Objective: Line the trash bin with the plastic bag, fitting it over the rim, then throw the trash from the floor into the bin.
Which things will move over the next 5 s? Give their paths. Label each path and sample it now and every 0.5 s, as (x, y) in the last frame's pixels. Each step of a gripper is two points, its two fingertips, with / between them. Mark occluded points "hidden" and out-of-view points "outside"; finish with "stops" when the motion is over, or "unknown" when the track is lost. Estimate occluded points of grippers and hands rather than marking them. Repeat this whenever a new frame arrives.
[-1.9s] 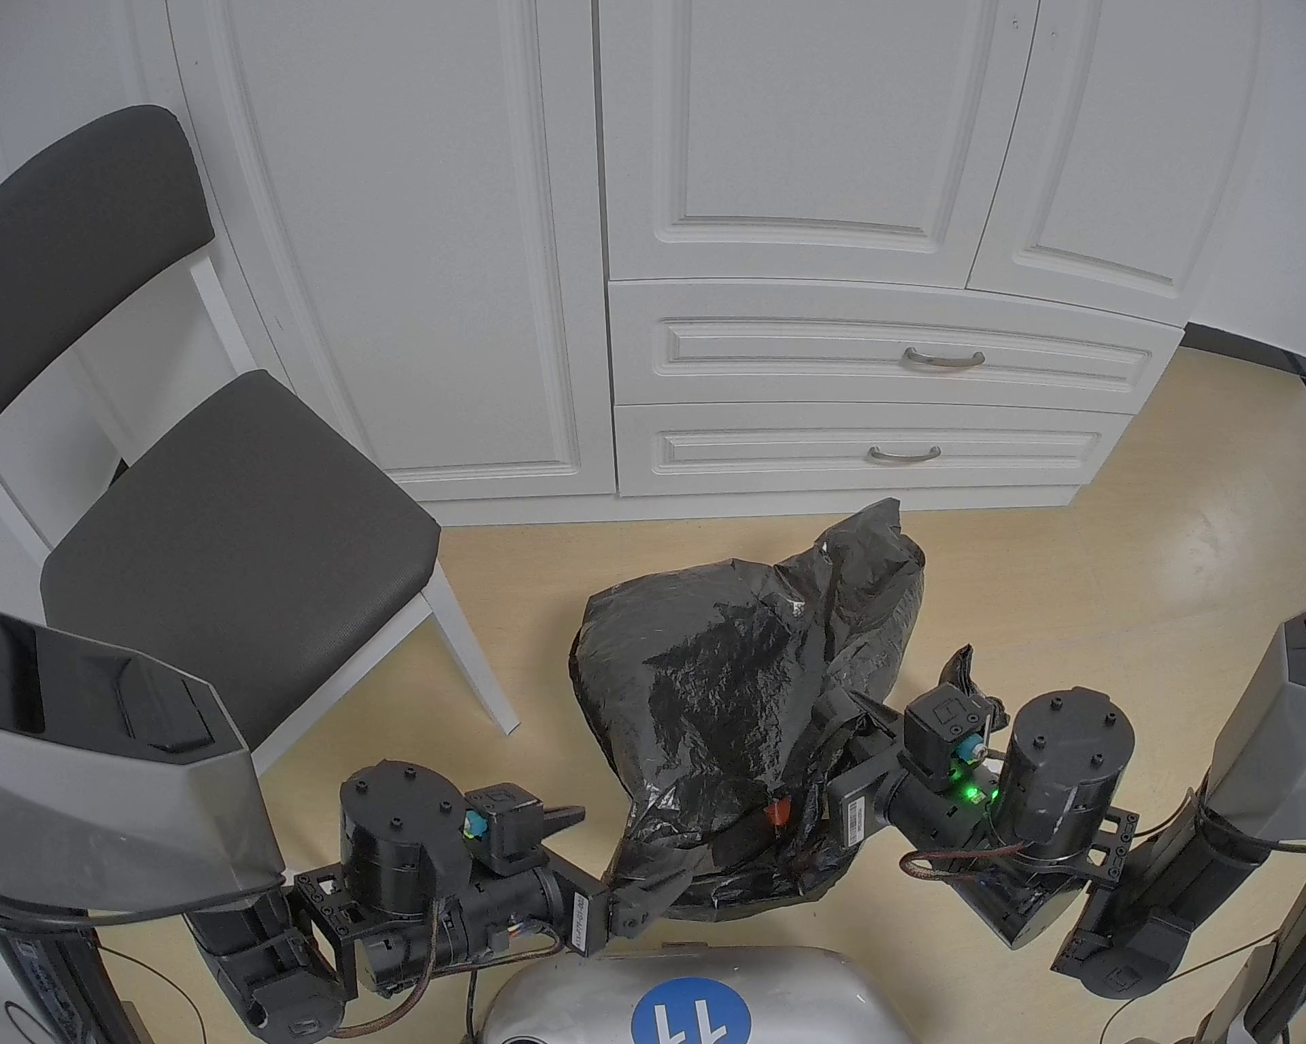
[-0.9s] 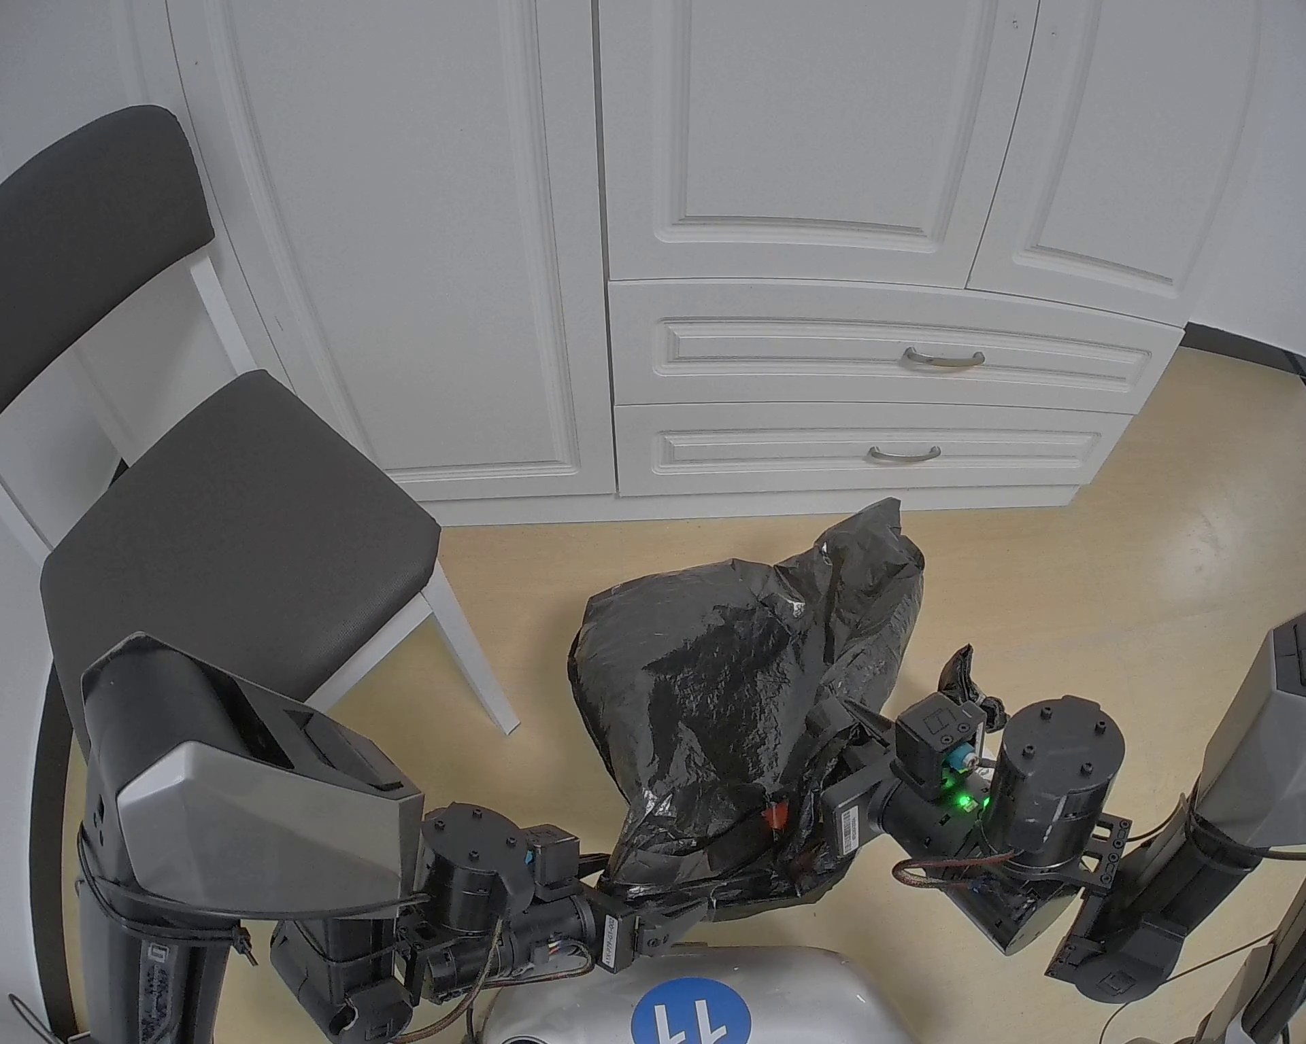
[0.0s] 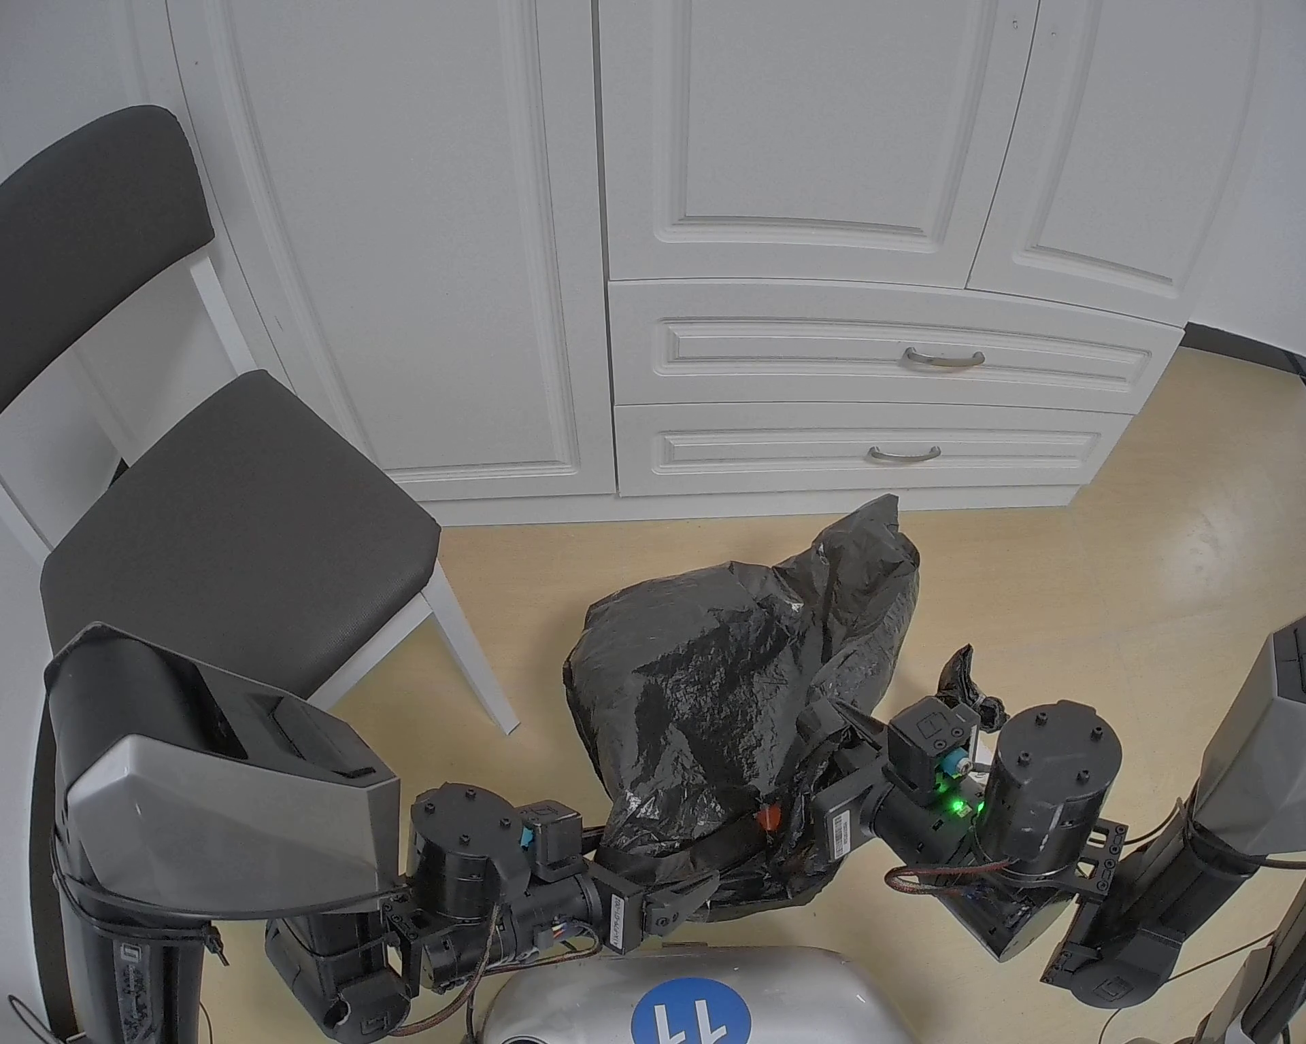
black plastic bag: (733, 716) (733, 716) (727, 714) (722, 714) (722, 714) (722, 714) (721, 714) (724, 711) (744, 696) (764, 682) (780, 657)
robot's left gripper: (617, 838)/(711, 882) (603, 817)/(702, 856) (603, 740)/(713, 767) (535, 787)/(627, 849) (560, 881)/(645, 942) (550, 868)/(630, 911) (556, 850)/(627, 886) (585, 847)/(649, 879) (594, 859)/(598, 861) (629, 739)/(632, 740) (693, 652)/(697, 654)
robot's right gripper: (819, 709)/(826, 706) (819, 710)/(825, 706) (811, 688)/(818, 685) (822, 676)/(829, 673) (816, 696)/(822, 693) (814, 696)/(820, 693) (812, 693)/(819, 690) (816, 680)/(822, 677) (810, 684)/(817, 681) (777, 749)/(784, 745) (858, 631)/(865, 628)

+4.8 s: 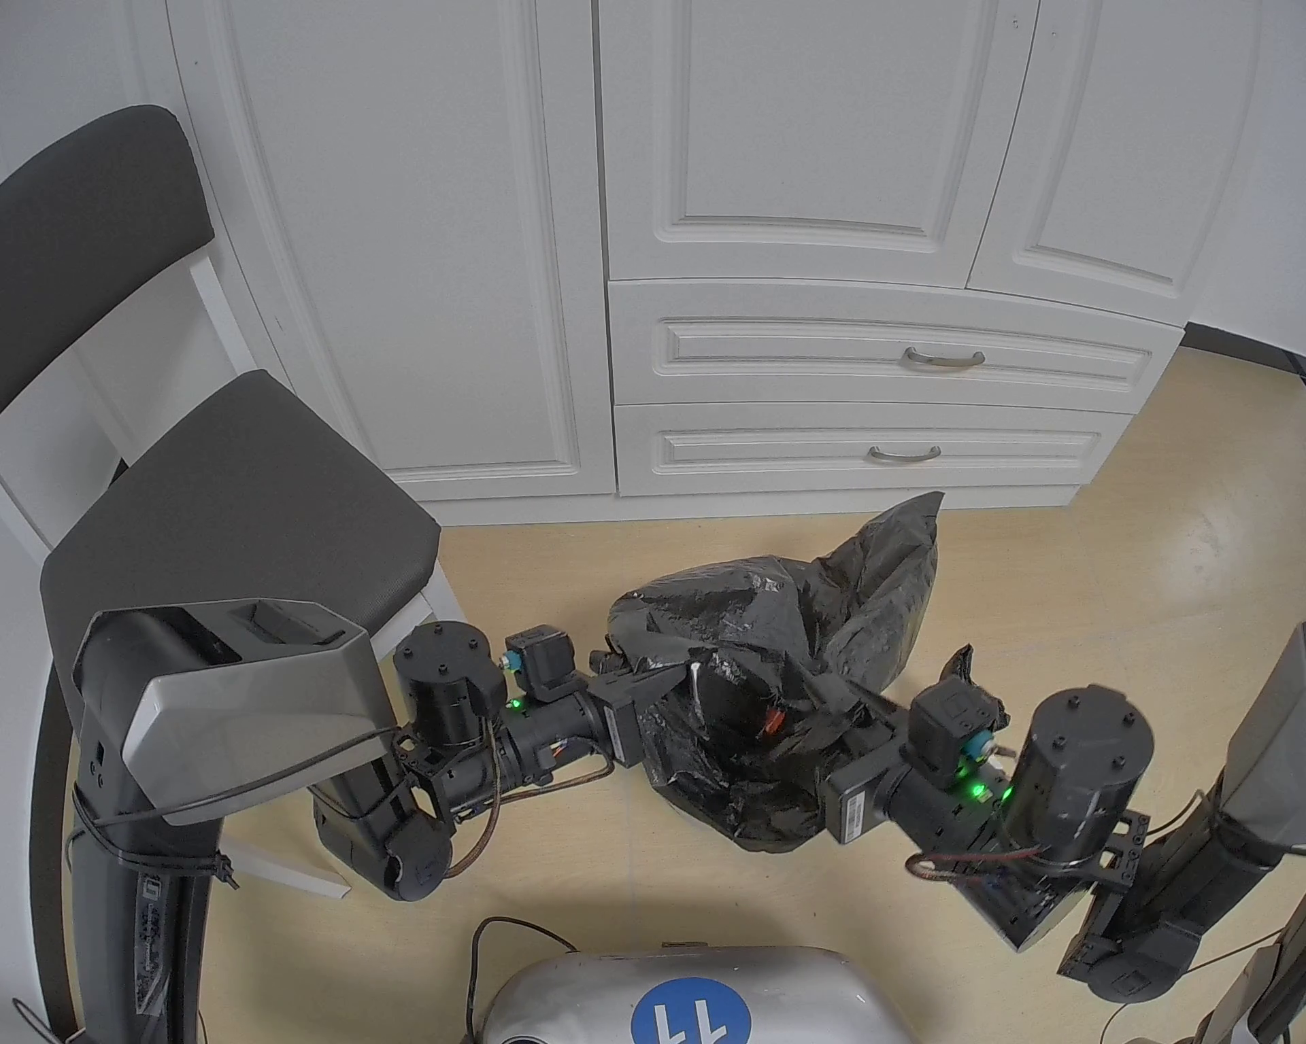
black plastic bag: (776, 673) (786, 632) (826, 640) (873, 661) (921, 681) (875, 701) (818, 718) (807, 718) (796, 718) (789, 723) (782, 728)
robot's left gripper: (677, 671)/(681, 673) (726, 649)/(731, 651) (772, 629)/(778, 630) (799, 662)/(805, 663) (791, 682)/(797, 684) (730, 682)/(735, 683) (683, 654)/(687, 654) (681, 687)/(708, 688) (644, 705)/(718, 706) (578, 695)/(647, 686) (564, 725)/(633, 722)
robot's right gripper: (829, 687)/(835, 684) (895, 577)/(901, 574) (985, 526)/(992, 523) (1061, 537)/(1067, 534) (1078, 588)/(1084, 584) (985, 670)/(992, 665) (795, 745)/(801, 742) (740, 702)/(746, 701) (746, 695)/(753, 693) stops

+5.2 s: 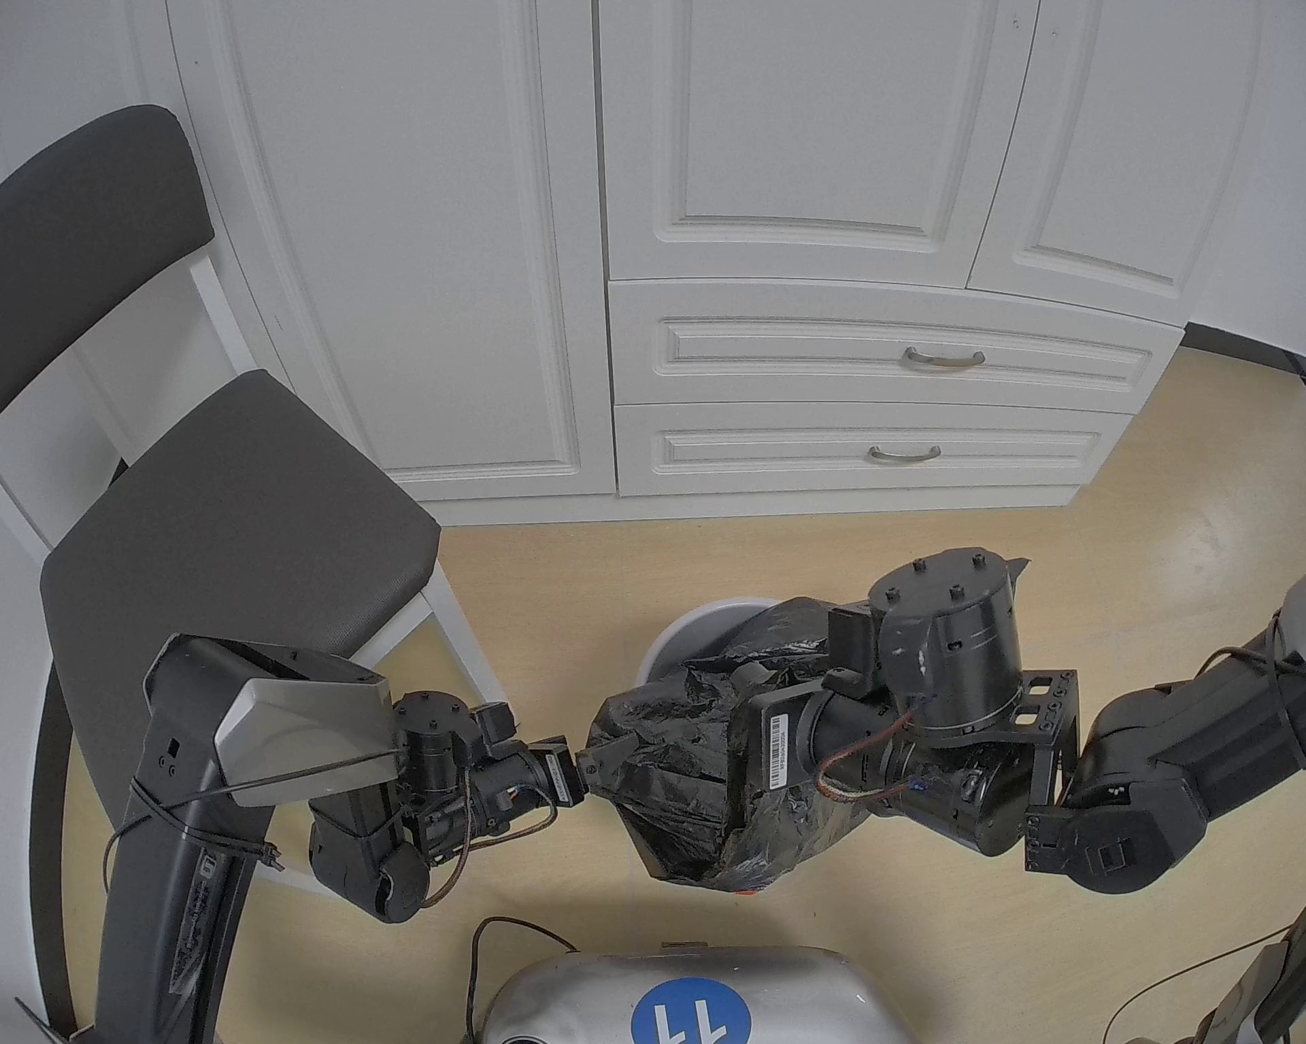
black plastic bag: (780, 730) (782, 730) (787, 729) (797, 728) (806, 727) (812, 719) (811, 702) (804, 690) (800, 694) (783, 696) (746, 664)
robot's left gripper: (564, 744)/(633, 743) (604, 765)/(674, 763) (617, 737)/(690, 733) (631, 749)/(706, 749) (657, 782)/(734, 787) (656, 789)/(733, 794) (661, 794)/(738, 800) (675, 792)/(748, 800) (710, 800)/(714, 801) (704, 795)/(709, 795) (683, 731)/(687, 732)
robot's right gripper: (755, 686)/(761, 685) (753, 687)/(759, 685) (747, 682)/(754, 680) (743, 660)/(749, 659) (708, 660)/(714, 660) (706, 670)/(711, 670) (664, 710)/(670, 709) (649, 733)/(655, 732) (660, 727)/(666, 727) (646, 691)/(770, 676) (739, 619)/(865, 597)

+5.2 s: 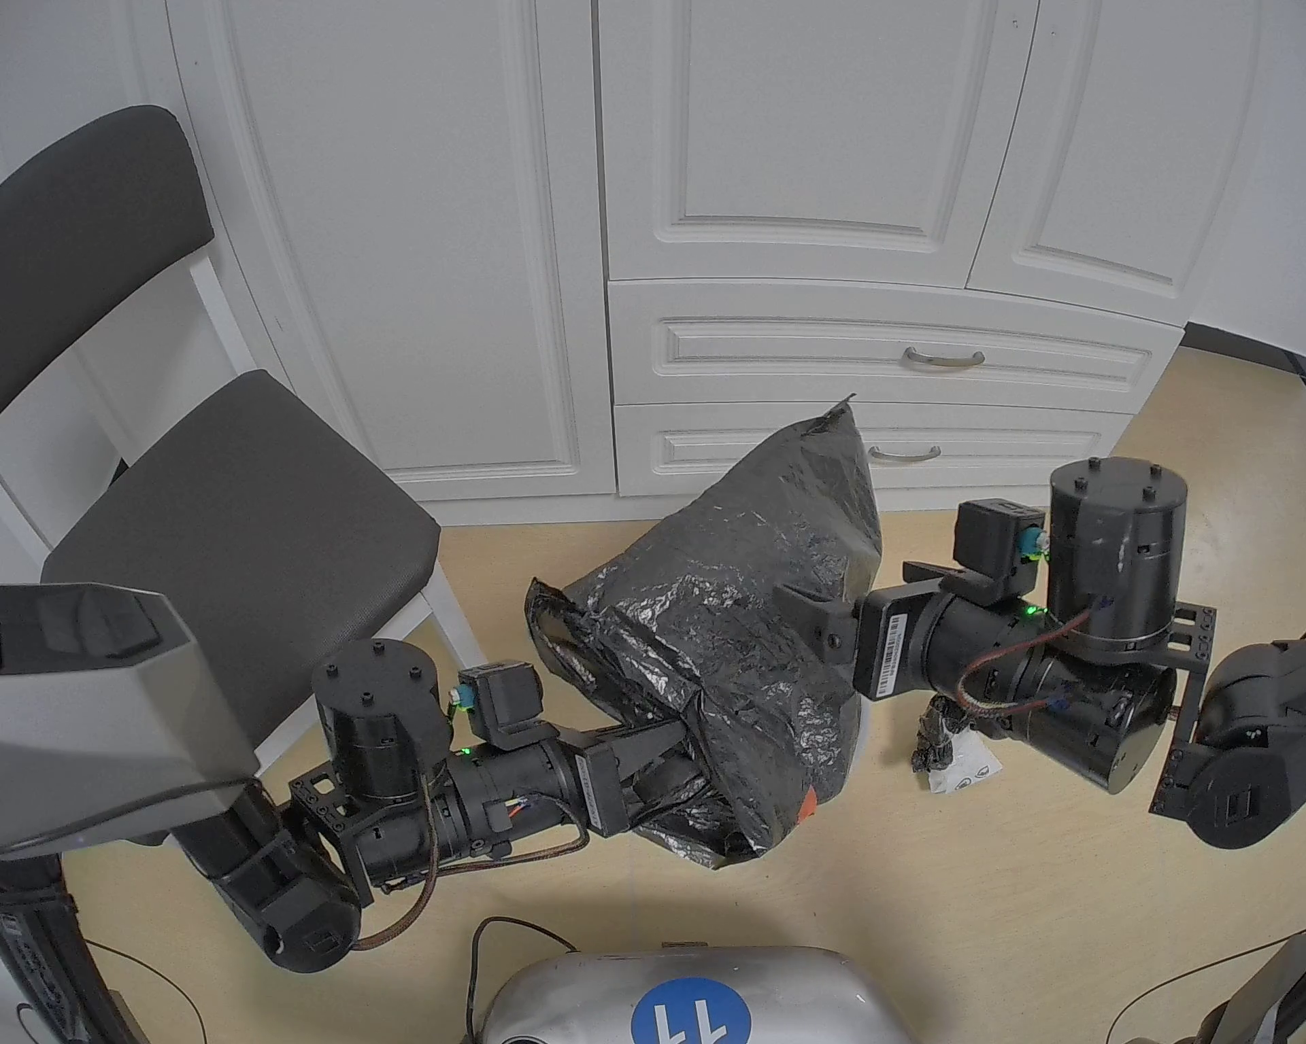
black plastic bag: (727, 642) (735, 652) (740, 661) (736, 640) (740, 639) (748, 651) (761, 659) (793, 651) (825, 644) (857, 644) (855, 589)
robot's left gripper: (675, 729)/(680, 730) (689, 733)/(695, 735) (672, 784)/(677, 787) (663, 674)/(668, 677) (628, 706)/(634, 709) (699, 670)/(705, 672) (734, 687)/(740, 690) (811, 626)/(817, 629) (836, 645)/(841, 648) (878, 603)/(883, 605) (862, 598)/(867, 600)
robot's right gripper: (781, 588)/(904, 569) (899, 543)/(908, 542) (959, 536)/(964, 535) (992, 565)/(996, 564) (951, 559)/(956, 559) (942, 563)/(946, 564) (960, 548)/(964, 548) (977, 534)/(981, 535) (979, 527)/(983, 528) (985, 512)/(989, 513) (993, 510)/(997, 511)

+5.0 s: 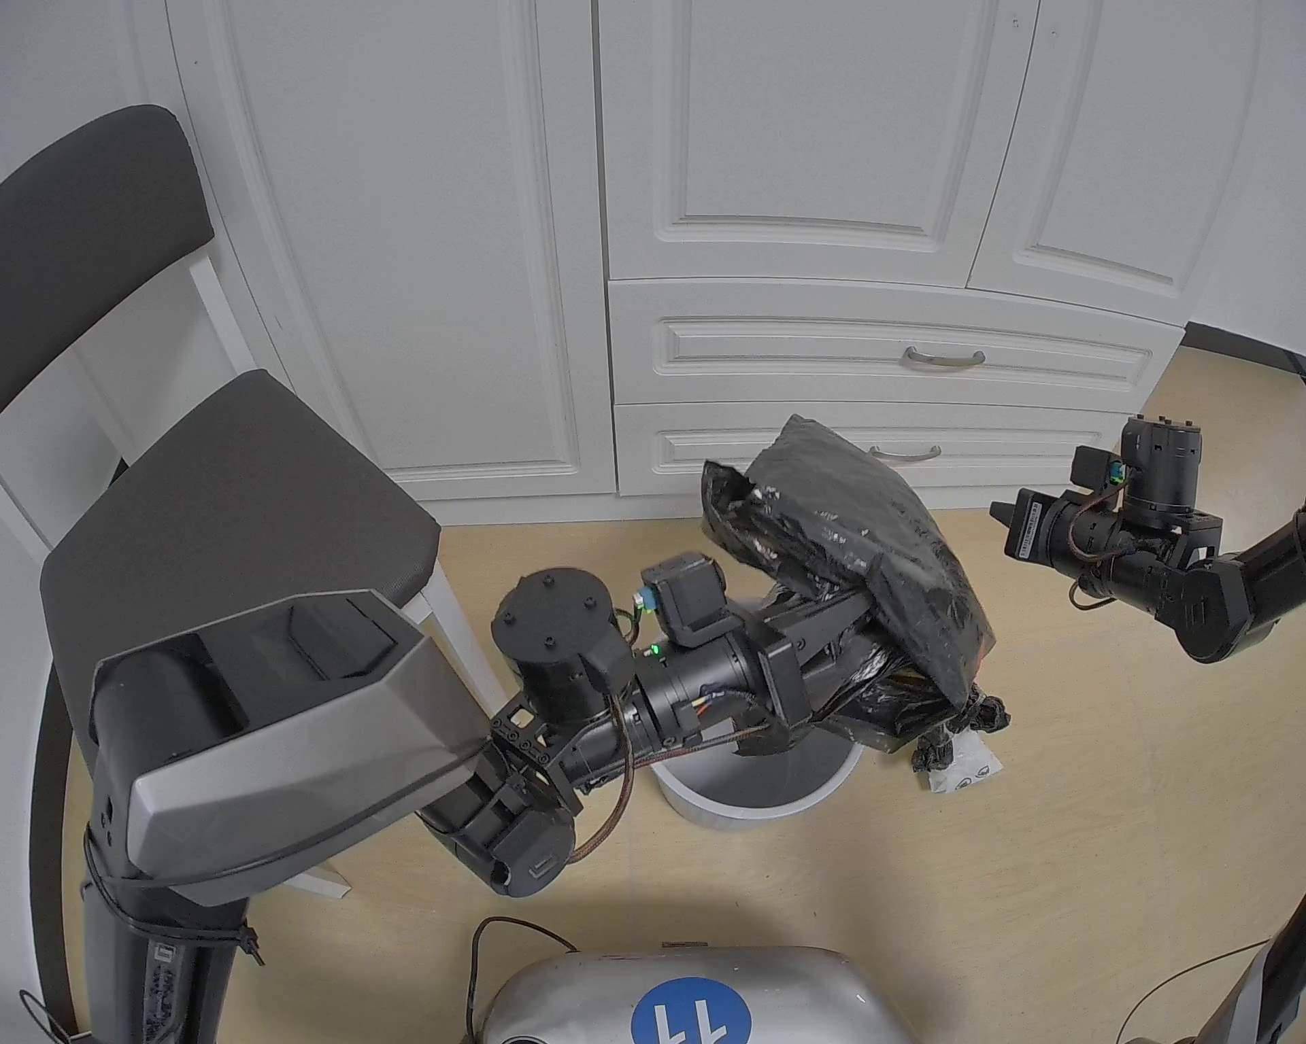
black plastic bag: (855, 589) (793, 647) (731, 704) (689, 742) (677, 752) (666, 763) (681, 739) (685, 725) (709, 722) (738, 722) (767, 722)
robot's left gripper: (862, 598)/(867, 600) (729, 793)/(733, 795) (590, 826)/(594, 827) (584, 845)/(588, 846) (579, 830)/(583, 831) (581, 789)/(586, 789) (642, 748)/(647, 748) (622, 720)/(627, 719) (631, 672)/(637, 671) (707, 663)/(714, 664) (807, 692)/(813, 693)
robot's right gripper: (993, 510)/(997, 511) (989, 516)/(992, 517) (946, 556)/(950, 557) (833, 607)/(837, 608) (752, 735)/(756, 735) (726, 729)/(730, 730) (767, 705)/(771, 706) (783, 674)/(787, 675) (868, 581)/(872, 583) (940, 520)/(943, 521) (979, 510)/(982, 512)

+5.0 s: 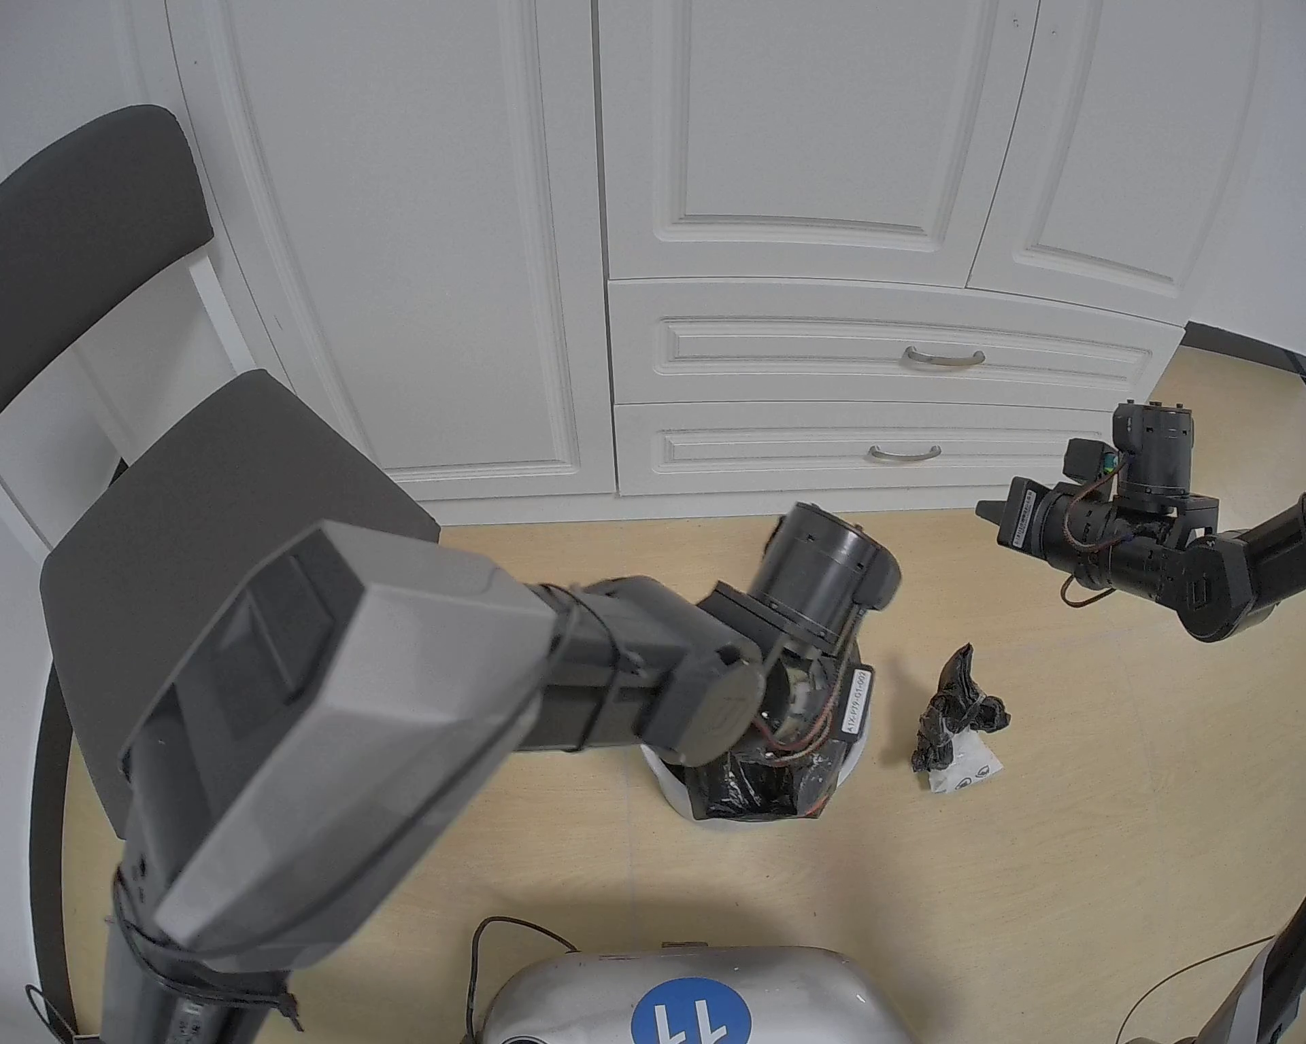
black plastic bag: (767, 722) (780, 734) (761, 714) (743, 693) (739, 689) (739, 689) (745, 688) (757, 682) stops
robot's left gripper: (807, 692)/(813, 693) (786, 704)/(869, 729) (733, 658)/(857, 693) (625, 674)/(748, 699) (564, 670)/(688, 691) (571, 669)/(694, 689) (578, 674)/(697, 693) (586, 658)/(694, 673) (590, 671)/(686, 691) (597, 639)/(686, 650) (650, 653)/(657, 654)
robot's right gripper: (979, 510)/(982, 512) (1002, 520)/(1005, 521) (980, 567)/(983, 566) (890, 626)/(894, 626) (794, 669)/(876, 656) (762, 670)/(839, 667) (798, 675)/(802, 674) (849, 630)/(853, 629) (876, 607)/(880, 607) (872, 611)/(877, 610) (860, 619)/(864, 619)

